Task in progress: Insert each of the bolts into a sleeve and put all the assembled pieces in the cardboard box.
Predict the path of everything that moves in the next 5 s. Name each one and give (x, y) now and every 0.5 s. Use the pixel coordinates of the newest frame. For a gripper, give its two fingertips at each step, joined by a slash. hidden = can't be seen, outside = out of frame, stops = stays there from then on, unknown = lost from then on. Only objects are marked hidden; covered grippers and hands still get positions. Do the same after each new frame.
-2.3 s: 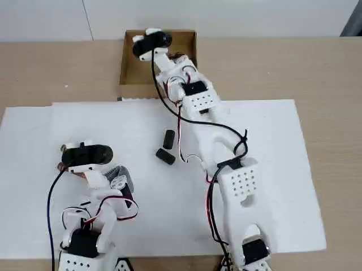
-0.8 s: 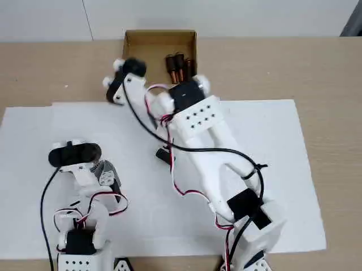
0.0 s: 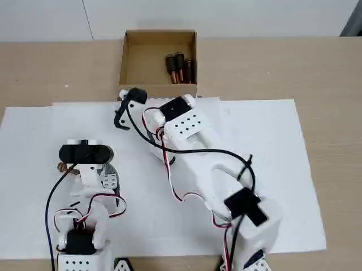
left gripper: (98, 157)/(106, 158) (91, 157)/(98, 158) (91, 157)/(98, 158) (93, 157)/(99, 158) (97, 157)/(104, 158) (100, 157)/(107, 158) (95, 161)/(102, 161) (84, 168)/(91, 167) (73, 170)/(81, 163) (62, 172)/(71, 159) (61, 171)/(70, 156)
right gripper: (157, 153)/(169, 139) (156, 161)/(169, 147) (157, 161)/(167, 151) (158, 159)/(167, 151) (172, 144)/(181, 137) (210, 136)/(220, 132) (243, 156)/(254, 156) (255, 168)/(267, 168) (268, 168)/(279, 170) (280, 168)/(291, 171) (282, 168)/(294, 171)

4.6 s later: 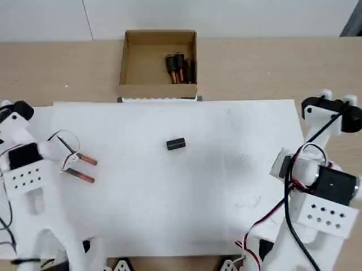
copper-coloured bolt: (76, 173) (76, 173) (76, 173) (76, 173) (76, 173) (75, 173) (73, 164) (80, 145) (95, 138) (98, 140) (105, 142)
left gripper: (59, 172)/(69, 159) (62, 171)/(70, 155) (62, 171)/(72, 154) (61, 176)/(72, 161) (63, 178)/(75, 164) (65, 174)/(74, 164) (64, 163)/(72, 156) (71, 141)/(79, 137) (86, 131)/(94, 127) (90, 135)/(99, 131) (97, 139)/(107, 135)
right gripper: (282, 168)/(294, 171) (282, 168)/(294, 171) (282, 167)/(294, 171) (283, 164)/(295, 168) (281, 165)/(292, 169) (281, 165)/(292, 169) (280, 163)/(292, 167) (277, 158)/(288, 161) (264, 155)/(276, 157) (242, 154)/(255, 153) (221, 154)/(235, 152)

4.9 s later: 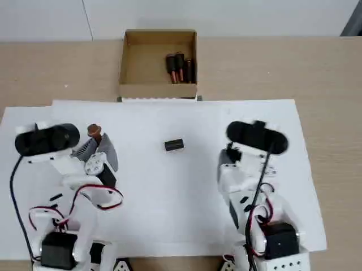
black sleeve: (232, 152) (213, 160) (194, 168) (179, 174) (179, 174) (179, 174) (179, 174) (179, 174) hidden hidden hidden
copper-coloured bolt: (101, 142) (120, 145) (139, 149) (156, 152) (161, 156) (167, 163) (172, 171) hidden hidden hidden hidden
left gripper: (93, 138)/(103, 134) (111, 141)/(122, 137) (130, 143)/(141, 140) (145, 145)/(157, 142) (150, 149)/(162, 146) (157, 159)/(167, 156) (161, 167)/(171, 166) (154, 156)/(174, 158) (139, 143)/(154, 144) (127, 147)/(137, 148) (119, 154)/(126, 155)
right gripper: (225, 152)/(239, 150) (206, 161)/(220, 158) (187, 170)/(200, 165) (172, 177)/(185, 171) (172, 177)/(185, 171) (172, 177)/(185, 171) (172, 177)/(185, 171) (172, 178)/(185, 171) (179, 170)/(192, 165) (195, 163)/(208, 160) (208, 157)/(221, 155)

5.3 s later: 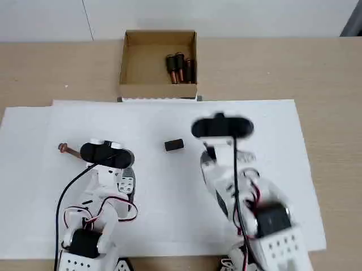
black sleeve: (210, 151) hidden hidden hidden hidden hidden hidden hidden (167, 78) stops
left gripper: (122, 156)/(128, 156) (122, 156)/(129, 156) (122, 156)/(129, 156) (122, 156)/(129, 156) (122, 156)/(129, 156) (121, 156)/(128, 156) (112, 156)/(119, 157) (102, 156)/(109, 157) stops
right gripper: (204, 153)/(218, 150) (188, 98)/(200, 95) (174, 73)/(185, 68) (163, 73)/(173, 68) (161, 77)/(172, 71) (161, 79)/(175, 71) (163, 89)/(178, 80) (166, 101)/(180, 91) (170, 126)/(177, 111) (171, 145)/(174, 128) (174, 152)/(172, 135)

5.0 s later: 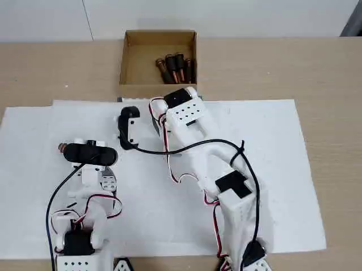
left gripper: (100, 156)/(107, 158) (100, 156)/(107, 158) (103, 157)/(110, 158) (103, 157)/(110, 158) (97, 153)/(105, 154) (84, 143)/(93, 144) (73, 149)/(84, 145) (65, 165)/(76, 154) (70, 180)/(81, 163) (70, 177)/(81, 159) (64, 159)/(77, 141)
right gripper: (174, 152)/(172, 135) (175, 151)/(172, 139) (177, 146)/(175, 134) (192, 136)/(195, 125) (223, 136)/(232, 129) (253, 148)/(264, 145) (266, 160)/(277, 159) (266, 171)/(278, 171) (266, 174)/(278, 174) stops

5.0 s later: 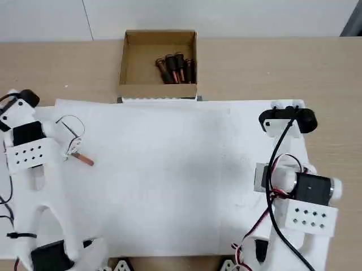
black sleeve: hidden hidden hidden hidden hidden (265, 155) (271, 143) hidden (199, 138) (186, 144) (179, 148)
copper-coloured bolt: (76, 155) (76, 155) (76, 156) (73, 158) (74, 157) (84, 142) (99, 107) (117, 115) (124, 133) (134, 141) (139, 144)
left gripper: (64, 159)/(77, 141) (66, 157)/(79, 137) (65, 156)/(76, 140) (64, 158)/(73, 147) (65, 157)/(73, 150) (76, 139)/(84, 134) (90, 100)/(101, 97) (111, 110)/(121, 108) (115, 127)/(126, 124) (123, 133)/(134, 130) (127, 136)/(139, 132)
right gripper: (264, 175)/(276, 176) (261, 173)/(273, 173) (256, 169)/(268, 169) (256, 169)/(268, 169) (257, 167)/(269, 167) (259, 156)/(272, 157) (264, 146)/(278, 146) (219, 140)/(233, 138) (192, 142)/(206, 138) (179, 148)/(193, 143) (171, 152)/(186, 146)

